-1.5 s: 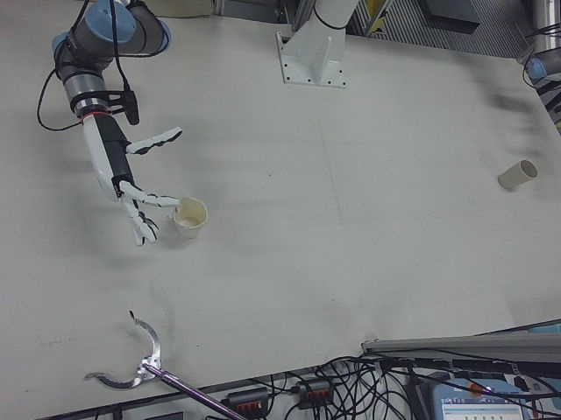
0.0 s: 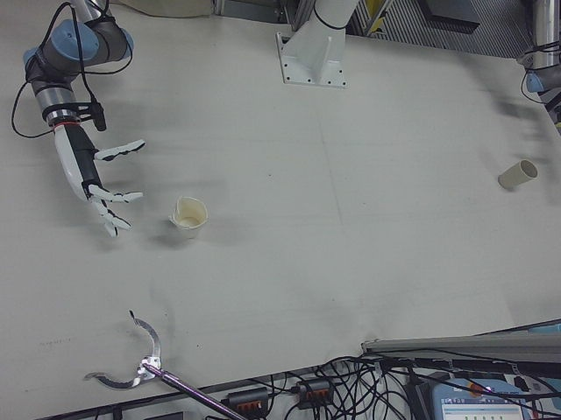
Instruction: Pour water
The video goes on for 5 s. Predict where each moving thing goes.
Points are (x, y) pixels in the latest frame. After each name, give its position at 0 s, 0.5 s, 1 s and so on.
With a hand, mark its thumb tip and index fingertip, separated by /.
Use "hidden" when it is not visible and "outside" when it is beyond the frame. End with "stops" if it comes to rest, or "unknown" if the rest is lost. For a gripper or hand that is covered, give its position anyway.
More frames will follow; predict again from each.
left robot hand: (144, 142)/(142, 194) (146, 143)/(145, 196) (148, 144)/(147, 198) (152, 144)/(151, 197) (155, 144)/(154, 197) stops
right robot hand: outside outside (539, 139)/(559, 182) (535, 140)/(559, 182) (530, 141)/(558, 183) (527, 141)/(556, 183) (527, 141)/(554, 184) (532, 143)/(559, 188) (533, 145)/(559, 191) (532, 148)/(559, 193) (524, 150)/(551, 194)

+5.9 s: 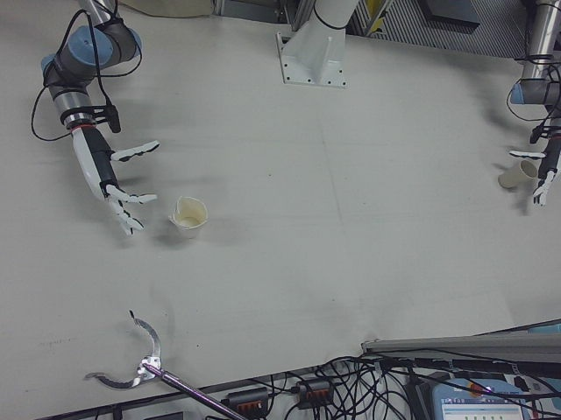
crumpled white paper cup: (188, 217) (188, 217) (188, 217) (188, 217) (188, 217) (189, 217) (196, 215) (203, 214) (216, 208) (281, 162) (347, 115)
beige paper cup: (517, 175) (518, 176) (520, 177) (526, 176) (533, 175) (539, 174) (541, 173) (542, 171) (538, 170) (479, 169) (421, 169)
left robot hand: (159, 143)/(157, 196) (157, 143)/(154, 196) (154, 143)/(152, 197) (149, 151)/(143, 204) (143, 159)/(133, 212) (140, 168)/(128, 219) (163, 178)/(160, 220) (186, 187)/(192, 222) (214, 190)/(229, 219) (283, 136)/(308, 176) (351, 82)/(387, 133)
right robot hand: (510, 152)/(535, 195) (510, 154)/(528, 190) (509, 156)/(522, 184) (516, 159)/(528, 181) (522, 162)/(535, 179) (529, 164)/(542, 177) (531, 163)/(545, 175) (533, 161)/(548, 174) (529, 160)/(544, 173) (469, 158)/(478, 172) (409, 157)/(412, 171)

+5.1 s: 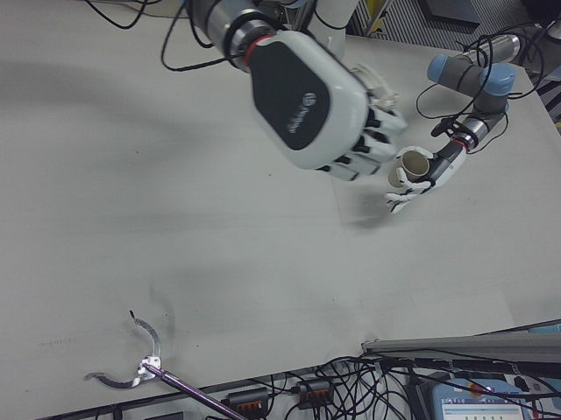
crumpled white paper cup: (361, 105) (379, 131) (396, 158) (368, 164) (280, 186) (180, 218) (101, 247) (117, 264) (127, 275) stops
beige paper cup: (408, 169) (419, 174) (430, 179) (446, 183) (476, 180) (508, 176) (533, 174) (522, 180) (513, 185) (507, 185) (499, 193)
left robot hand: (366, 70)/(404, 123) (388, 105)/(417, 140) (409, 139)/(430, 156) (376, 144)/(394, 172) (294, 170)/(305, 201) (203, 209)/(207, 234) (131, 236)/(124, 266) (139, 216)/(109, 293) (148, 200)/(104, 307) (156, 195)/(119, 292) (164, 190)/(128, 285)
right robot hand: (396, 157)/(398, 171) (411, 159)/(410, 177) (425, 161)/(421, 183) (437, 170)/(441, 186) (463, 170)/(473, 183) (496, 166)/(508, 179) (519, 164)/(533, 176) (509, 171)/(520, 183) (501, 176)/(510, 193) (498, 176)/(507, 208) (509, 163)/(512, 210)

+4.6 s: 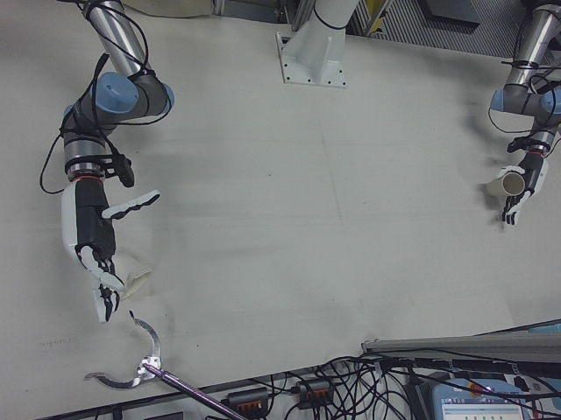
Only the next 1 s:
beige paper cup: (506, 185) (497, 197) (487, 209)
left robot hand: (159, 193)/(123, 288) (166, 188)/(130, 284) (174, 183)/(138, 280)
right robot hand: (497, 176)/(507, 213) (514, 157)/(514, 209) (531, 139)/(521, 206)

